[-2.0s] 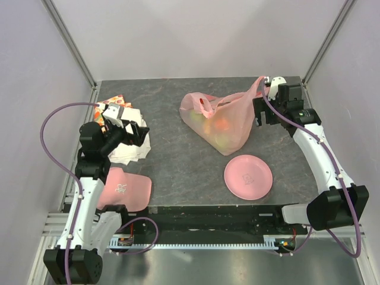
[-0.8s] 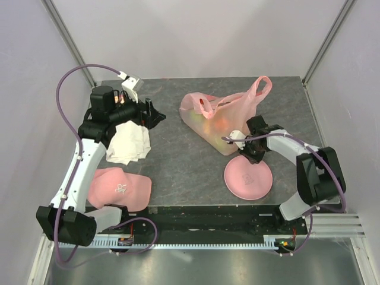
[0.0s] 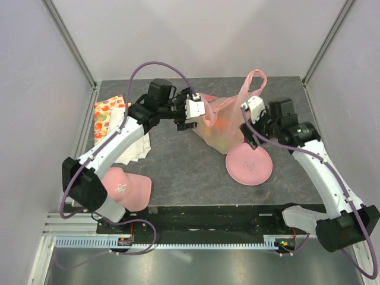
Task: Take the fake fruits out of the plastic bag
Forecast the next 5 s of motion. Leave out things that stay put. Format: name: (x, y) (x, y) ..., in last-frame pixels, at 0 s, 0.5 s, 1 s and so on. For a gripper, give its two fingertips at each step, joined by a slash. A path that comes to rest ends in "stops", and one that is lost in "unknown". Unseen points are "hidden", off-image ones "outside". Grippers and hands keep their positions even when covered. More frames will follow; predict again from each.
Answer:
pink plastic bag: (221, 118) (221, 118) (221, 119) (218, 112) (205, 92) (200, 98) (202, 116) (200, 118) (195, 122) stops
yellow banana: (207, 127) hidden hidden (208, 124) (207, 112) (198, 111) (191, 117) (191, 117) stops
orange: (221, 123) (221, 123) (221, 123) (219, 121) (215, 112) (205, 110) (203, 114) (203, 114) (202, 115) hidden (204, 121)
green pear: (221, 141) (221, 141) (221, 141) (223, 136) (226, 117) (217, 116) (217, 121) hidden hidden (210, 126) (210, 126)
yellow mango: hidden hidden hidden hidden (233, 105) (210, 92) (212, 109) hidden hidden hidden hidden
green apple: hidden hidden hidden hidden (194, 113) (186, 114) (185, 122) stops
red apple: hidden hidden hidden hidden (195, 101) hidden (170, 113) hidden hidden hidden hidden
robot's left gripper: (196, 101)/(198, 123) (214, 111)/(212, 124) (210, 117)/(208, 132) (212, 102)/(212, 102) (171, 43)/(171, 43) (168, 91)/(168, 91) (168, 126)/(168, 126) (165, 125)/(165, 125) (164, 127)/(164, 127) stops
robot's right gripper: (245, 140)/(258, 128) (241, 95)/(258, 90) (236, 89)/(252, 87) (238, 77)/(239, 77) (225, 42)/(225, 42) (236, 97)/(237, 97) (233, 103)/(245, 90) (205, 122)/(211, 116) (199, 149)/(204, 141) (189, 127)/(194, 120) (191, 128)/(197, 120)

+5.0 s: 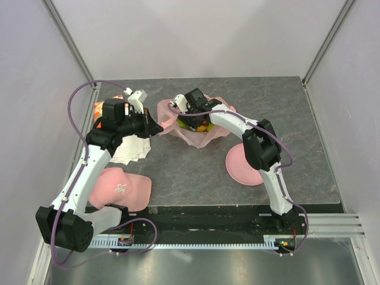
pink plastic bag: (196, 121) (195, 119) (196, 115) (197, 113) stops
yellow banana: (190, 120) (190, 120) (191, 108) (215, 144) (235, 167) (241, 167) (238, 169) (236, 169) (228, 171) (232, 169) (233, 167)
green pear: (210, 126) (210, 125) (216, 121) stops
robot's left gripper: (162, 129)/(162, 129) (162, 128)/(162, 128) (163, 127)/(163, 127) (163, 123)/(163, 123) (162, 122)/(162, 122) (161, 122)/(161, 122) stops
robot's right gripper: (191, 128)/(196, 120) (194, 128)/(198, 123) (197, 115)/(201, 108) (224, 139)/(227, 130) (242, 181)/(244, 173) (244, 172)/(248, 166) (233, 171)/(239, 168) (230, 170)/(236, 167) (223, 171)/(229, 170) (221, 170)/(237, 164) (232, 142)/(238, 126)

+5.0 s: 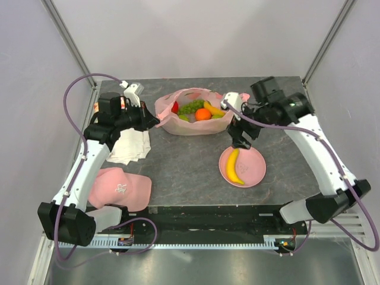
pink plastic bag: (199, 112) (201, 119) (199, 123) (196, 122) (193, 118) (194, 118) (200, 121) (192, 103) (191, 116) (192, 126) (193, 127)
orange: (202, 115) (202, 116) (203, 119) (202, 119) (200, 117) (198, 117) (197, 114) (187, 85) (197, 114) (205, 136) (207, 141)
green pear: (216, 120) (216, 123) (214, 129) (213, 128) hidden hidden hidden hidden hidden (180, 143) (180, 143)
green grapes: (191, 107) (189, 109) hidden (192, 115) hidden hidden hidden (185, 112) (183, 119) (180, 123) (179, 123)
yellow mango: (214, 109) hidden hidden (217, 116) hidden hidden hidden (213, 123) (198, 125) (194, 128) (194, 129)
red apple: (173, 107) hidden hidden hidden hidden hidden (182, 111) (171, 103) (164, 109) hidden hidden
robot's left gripper: (159, 121)/(159, 121) (160, 132)/(160, 132) (156, 142)/(156, 142) (158, 145)/(158, 145) (159, 144)/(159, 144) (160, 143)/(160, 143) (160, 126)/(160, 126) (158, 102)/(158, 102) (151, 97)/(151, 97) (155, 127)/(155, 127) (154, 127)/(154, 127)
robot's right gripper: (232, 146)/(239, 130) (203, 121)/(205, 117) (226, 139)/(228, 136) (205, 123)/(215, 112) (196, 125)/(208, 114) (197, 120)/(206, 112) (201, 129)/(205, 119) (185, 95)/(192, 87) (194, 115)/(200, 109) (205, 143)/(213, 132) (204, 128)/(210, 119)

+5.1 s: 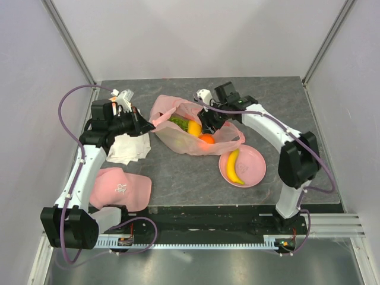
orange: (207, 141) (207, 143) (206, 144) (212, 131) (251, 135) (253, 161) (241, 157) (239, 155) (244, 158) (248, 161) (252, 162)
robot's left gripper: (154, 127)/(154, 127) (155, 128)/(155, 128) (155, 127)/(155, 127) (155, 126)/(155, 126) (154, 124)/(154, 124) (152, 123)/(152, 123) (150, 130)/(150, 130) (150, 133)/(150, 133) (150, 134)/(150, 134) (153, 139)/(153, 139) (153, 139)/(153, 139)
robot's right gripper: (203, 132)/(209, 125) (201, 140)/(210, 131) (201, 150)/(209, 141) (199, 126)/(207, 115) (251, 138)/(262, 129) (247, 163)/(254, 154) (235, 155)/(241, 150) (231, 153)/(239, 147) (241, 122)/(255, 111) (199, 121)/(202, 114) (195, 125)/(202, 119)

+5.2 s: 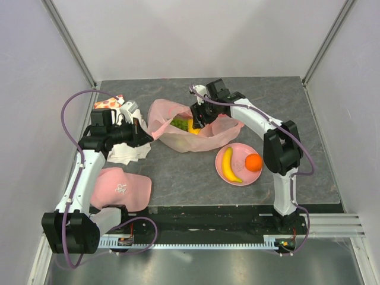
pink plastic bag: (193, 126) (190, 125) (191, 123) (190, 122) (184, 123) (188, 123) (188, 122) (187, 120) (187, 123) (186, 127) (185, 135)
green grapes: (180, 124) (183, 123) (180, 121) (180, 121) hidden (179, 121) (180, 119) (180, 120) (178, 122) (178, 126) (179, 132)
yellow mango: (194, 126) (194, 125) (192, 121) (191, 123) (189, 125) (191, 123) (189, 119) (191, 117) (190, 118) hidden hidden
robot's left gripper: (153, 139)/(153, 139) (153, 138)/(153, 138) (154, 129)/(154, 129) (153, 121)/(153, 121) (153, 124)/(153, 124) (154, 130)/(154, 130) (154, 132)/(154, 132) (153, 132)/(153, 132) (152, 135)/(152, 135) (154, 146)/(154, 146) (155, 153)/(155, 153)
robot's right gripper: (194, 127)/(202, 121) (196, 131)/(203, 126) (199, 121)/(200, 120) (197, 125)/(199, 123) (192, 145)/(197, 137) (190, 132)/(200, 123) (198, 128)/(200, 126) (202, 128)/(203, 126) (200, 127)/(203, 123) (198, 165)/(200, 162) (194, 146)/(198, 138)

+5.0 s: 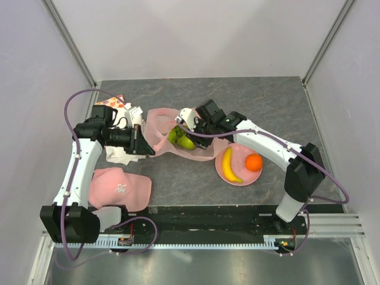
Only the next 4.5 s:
pink plastic bag: (185, 135) (185, 134) (186, 132) (187, 132) (190, 131) stops
yellow banana: (229, 166) (229, 166) (229, 166) (229, 166) (229, 166) (229, 166) (230, 168) (231, 173) stops
orange: (254, 162) (254, 162) (254, 162) (254, 162) (254, 162) (254, 162) (254, 167) (255, 171) (253, 174) (253, 175)
green pear: (186, 142) (185, 140) (185, 138) (186, 129) (221, 136) (256, 142) (248, 143) (246, 148) (246, 155) (241, 160)
robot's left gripper: (155, 153)/(155, 153) (155, 154)/(155, 154) (156, 153)/(156, 153) (156, 152)/(156, 152) (155, 147)/(155, 147) (155, 144)/(155, 144) stops
robot's right gripper: (196, 146)/(199, 139) (184, 147)/(191, 132) (187, 144)/(191, 134) (183, 125)/(189, 111) (237, 127)/(248, 117) (254, 143)/(263, 136) (244, 143)/(250, 136) (245, 148)/(250, 140) (244, 157)/(249, 148) (242, 153)/(250, 141)

